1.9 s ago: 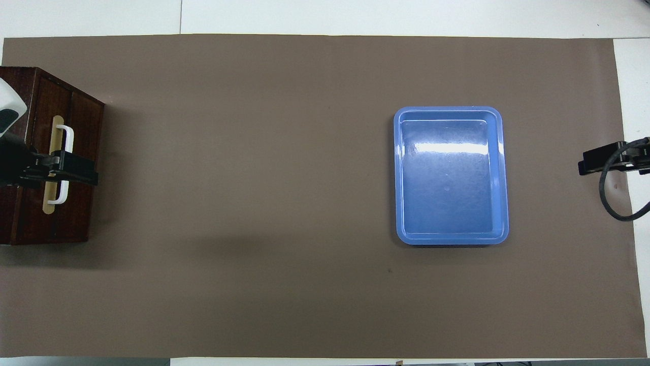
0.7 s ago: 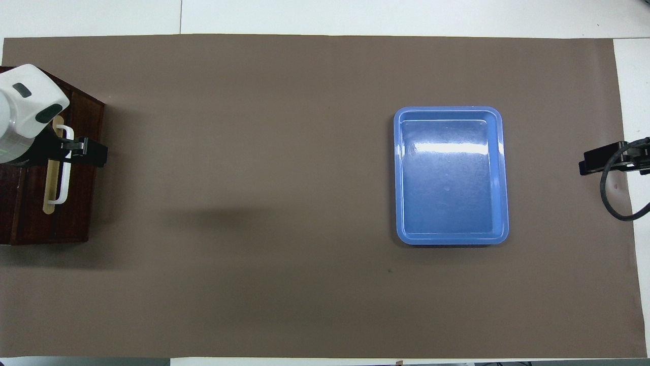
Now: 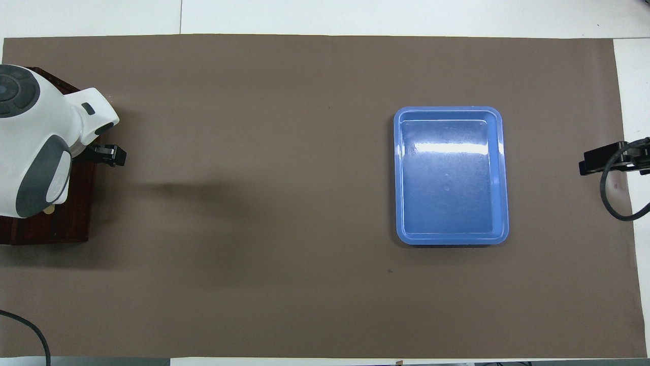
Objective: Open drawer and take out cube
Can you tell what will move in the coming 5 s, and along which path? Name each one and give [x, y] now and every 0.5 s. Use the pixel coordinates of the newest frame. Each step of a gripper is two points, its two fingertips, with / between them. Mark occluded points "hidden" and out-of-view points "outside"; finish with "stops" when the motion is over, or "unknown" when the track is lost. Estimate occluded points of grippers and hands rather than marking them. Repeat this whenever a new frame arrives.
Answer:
wooden drawer with white handle: [26, 161] [26, 161] [26, 161] [26, 161] [35, 161] [47, 161] [62, 160] [68, 160] stops
robot's left gripper: [109, 159]/[60, 152] [101, 155]/[52, 147] [105, 161]/[58, 153] [106, 163]/[60, 156] [113, 163]/[67, 155] [136, 164]/[92, 153] [156, 167]/[114, 154] [161, 168]/[119, 154] [164, 169]/[123, 154] [159, 163]/[115, 148] [148, 150]/[98, 143]
robot's right gripper: [641, 168]/[585, 168] [641, 168]/[585, 168] [643, 169]/[587, 167] [643, 173]/[587, 164] [646, 176]/[590, 164] [648, 178]/[592, 166] [642, 181]/[587, 168] [616, 181]/[566, 163] stops

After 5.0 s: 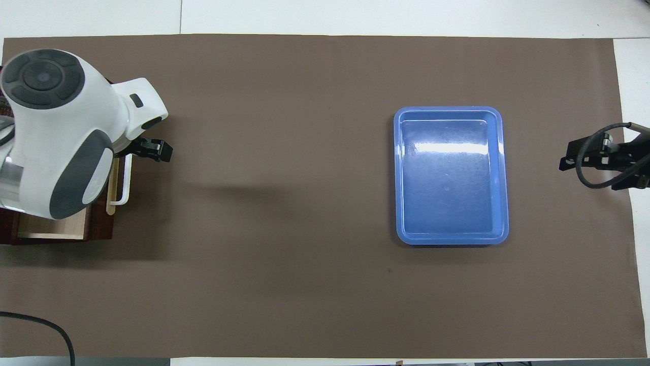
robot's left gripper: [148, 150]/[98, 143] [88, 133]/[36, 147] [67, 124]/[31, 162] [53, 122]/[29, 165] [52, 130]/[37, 173] [66, 131]/[57, 173] [69, 135]/[60, 176] [70, 137]/[62, 179] [73, 141]/[65, 180] [74, 148]/[68, 174] [73, 149]/[68, 173]
robot's right gripper: [613, 182]/[564, 164] [612, 182]/[563, 165] [605, 184]/[556, 163] [570, 188]/[526, 161] [529, 189]/[491, 158] [514, 192]/[480, 155] [510, 193]/[478, 154] [505, 190]/[474, 151] [497, 188]/[469, 148] [474, 187]/[451, 144] [448, 179]/[431, 134]

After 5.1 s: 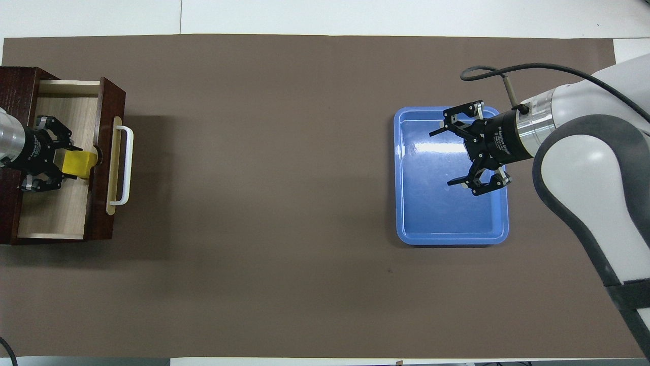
yellow cube: [78, 164] [67, 152] [116, 139] [186, 143] [233, 149] [243, 149] [244, 146] [248, 148] [249, 149] stops
robot's left gripper: [71, 149]/[67, 172] [60, 128]/[55, 155] [153, 126]/[152, 152] [204, 129]/[206, 156] [229, 135]/[230, 161] [230, 135]/[231, 161] [232, 132]/[233, 159] [235, 134]/[236, 161] [239, 136]/[239, 162] stops
robot's right gripper: [443, 177]/[428, 132] [420, 173]/[408, 128] [420, 173]/[408, 128] [381, 170]/[375, 124] [342, 183]/[337, 137] [307, 183]/[306, 139] [271, 190]/[267, 146] [266, 188]/[263, 144] [269, 181]/[267, 136] [265, 173]/[264, 127] [258, 176]/[257, 130]

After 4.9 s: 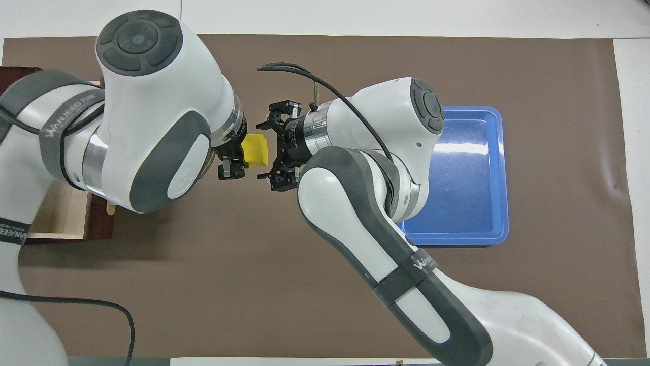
yellow cube: [254, 150] [254, 150] [254, 150] [256, 150] [257, 149] [257, 148] [258, 148] [262, 141] [309, 117] [352, 102] [409, 110]
robot's left gripper: [241, 136]/[241, 163] [241, 136]/[241, 162] [241, 136]/[241, 162] [242, 136]/[243, 162] [244, 135]/[244, 161] [244, 135]/[244, 161] [243, 126]/[243, 167] [240, 123]/[241, 169] [188, 129]/[186, 171] [155, 142]/[147, 183] [119, 138]/[109, 178]
robot's right gripper: [261, 174]/[260, 128] [258, 177]/[256, 132] [255, 176]/[254, 136] [256, 165]/[255, 138] [257, 164]/[256, 137] [257, 164]/[256, 137] [258, 164]/[257, 137] [264, 158]/[264, 131] [310, 132]/[312, 106] [373, 112]/[375, 87] [420, 121]/[421, 98]

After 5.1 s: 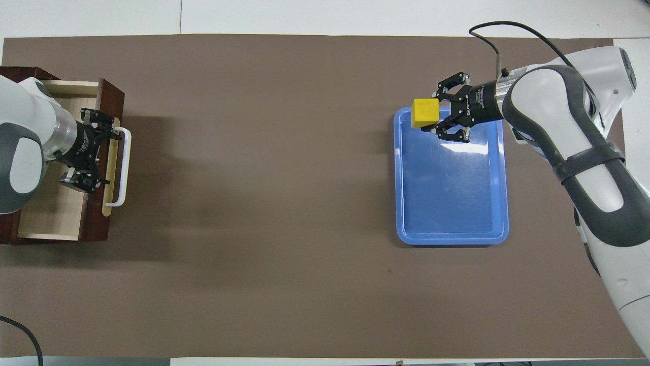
wooden drawer with white handle: [68, 161] [44, 161] [28, 161] stops
yellow cube: [426, 114] [430, 131] [425, 146] [422, 150] stops
robot's left gripper: [113, 138]/[102, 178] [81, 135]/[69, 175] [53, 136]/[39, 176] [57, 132]/[39, 172] [85, 124]/[50, 158] [91, 137]/[44, 157] [114, 136]/[66, 151] [96, 156]/[42, 159] [101, 161]/[48, 162] stops
robot's right gripper: [423, 128]/[423, 105] [428, 145]/[428, 124] [423, 157]/[421, 137] [421, 161]/[420, 141] [418, 162]/[417, 141] [420, 169]/[418, 137] [420, 169]/[418, 135] [424, 169]/[420, 130] [484, 156]/[468, 111] [581, 149]/[535, 130] [645, 157]/[589, 163]

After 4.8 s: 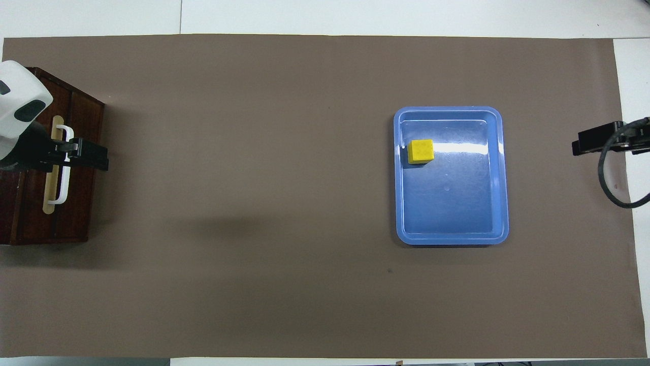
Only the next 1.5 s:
robot's right gripper: [634, 147]/[579, 149] [641, 164]/[587, 169] [649, 162]/[594, 166] [642, 163]/[588, 167]

